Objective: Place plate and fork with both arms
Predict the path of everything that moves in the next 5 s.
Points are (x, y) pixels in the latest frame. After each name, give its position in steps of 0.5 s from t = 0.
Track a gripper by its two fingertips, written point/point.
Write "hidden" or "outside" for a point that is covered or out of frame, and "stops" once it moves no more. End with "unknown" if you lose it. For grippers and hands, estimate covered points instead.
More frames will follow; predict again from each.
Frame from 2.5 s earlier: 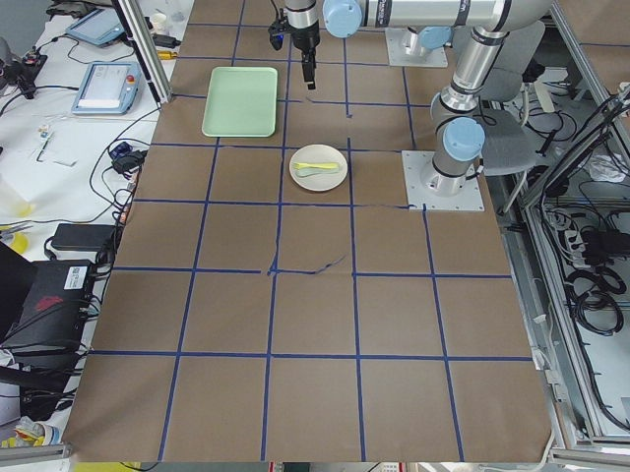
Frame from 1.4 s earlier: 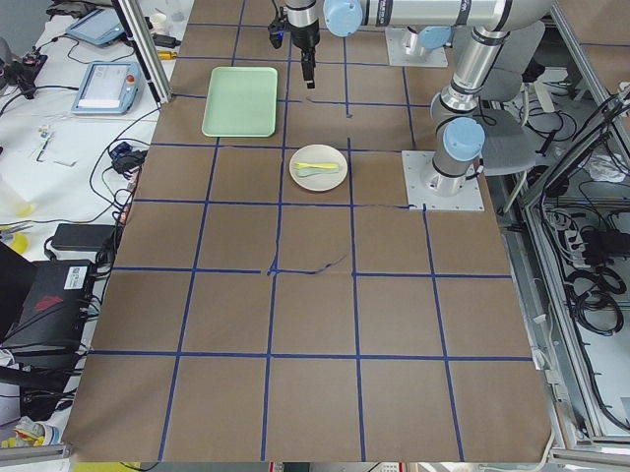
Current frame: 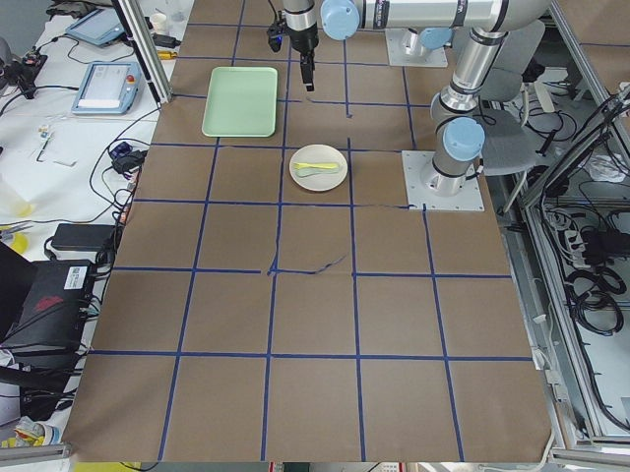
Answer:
round cream plate: (318, 168) (318, 168) (318, 168) (318, 168) (318, 168) (318, 168) (318, 168) (318, 168) (317, 168) (314, 166) (306, 161)
robot's left gripper: (311, 92)/(311, 72) (309, 97)/(309, 78) (310, 113)/(307, 93) (309, 128)/(307, 107) (311, 168)/(312, 146) (317, 189)/(320, 169) (320, 195)/(322, 178) (319, 199)/(321, 184) (319, 193)/(320, 190) (315, 190)/(315, 187) (312, 185)/(312, 184)

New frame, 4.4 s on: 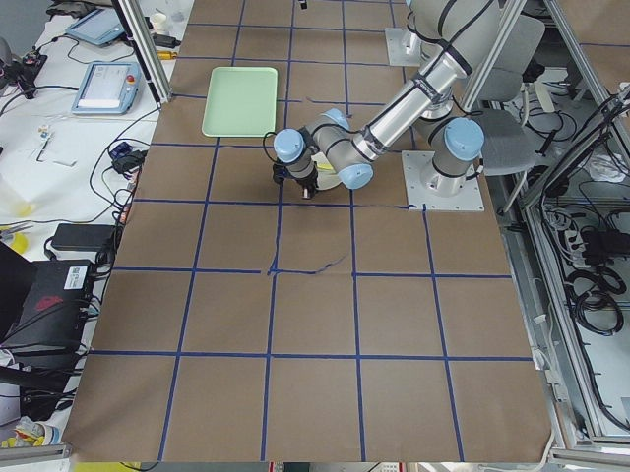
round cream plate: (316, 167) (308, 162) (299, 157) (282, 141) (259, 116) (243, 100) stops
yellow fork: (314, 165) hidden hidden hidden hidden hidden hidden hidden hidden hidden (242, 93)
pale green spoon: (315, 171) hidden hidden hidden hidden hidden hidden hidden hidden hidden (243, 98)
robot's left gripper: (316, 192)/(317, 189) (312, 187)/(312, 185) (304, 180)/(304, 179) (275, 143)/(275, 142) (251, 118)/(251, 117) (243, 114)/(243, 113) (241, 115)/(242, 113) (239, 116)/(241, 102) (238, 120)/(242, 98) (261, 117)/(264, 96) (277, 119)/(280, 98)
robot's right gripper: (303, 9)/outside (303, 9)/outside (303, 8)/outside (303, 8)/outside (303, 8)/outside (303, 11)/outside (303, 11)/outside (301, 10)/outside (287, 13)/outside (269, 27)/(270, 14) (254, 52)/(254, 40)

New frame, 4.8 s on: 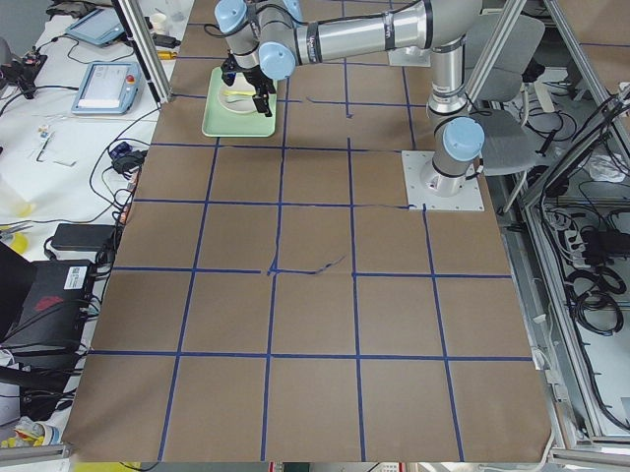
yellow fork: (242, 93) (242, 93) (242, 93) (242, 93) (242, 93) (242, 93) (242, 92) (241, 88) (241, 83) (239, 73) (236, 47)
robot's left gripper: (271, 117)/(274, 96) (281, 120)/(284, 99) (285, 121)/(288, 100) stops
robot's right gripper: (260, 42)/(261, 30) (247, 63)/(247, 54) (244, 72)/(245, 65) (239, 84)/(241, 77) (240, 90)/(241, 83) (242, 92)/(243, 86) (243, 95)/(244, 89) (244, 96)/(245, 90) (244, 93)/(244, 92) (241, 78)/(242, 77) (237, 50)/(237, 49)

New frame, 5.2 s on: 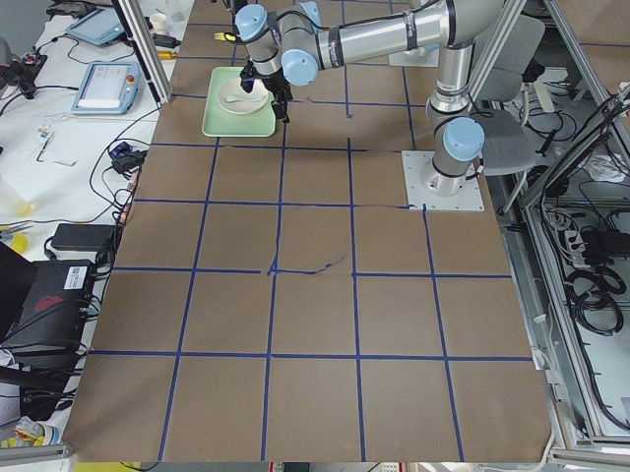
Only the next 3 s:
yellow fork: (235, 37) (237, 49) (239, 61) (241, 73) stops
robot's left gripper: (288, 123)/(290, 102) (289, 123)/(292, 102) (292, 124)/(294, 103) (291, 124)/(293, 103) (286, 120)/(287, 99) (285, 112)/(286, 93) (291, 106)/(293, 87)
robot's right gripper: (238, 45)/(238, 44) (240, 65)/(240, 64) (240, 76)/(241, 75) (242, 69)/(244, 62) (258, 26)/(259, 13) outside outside

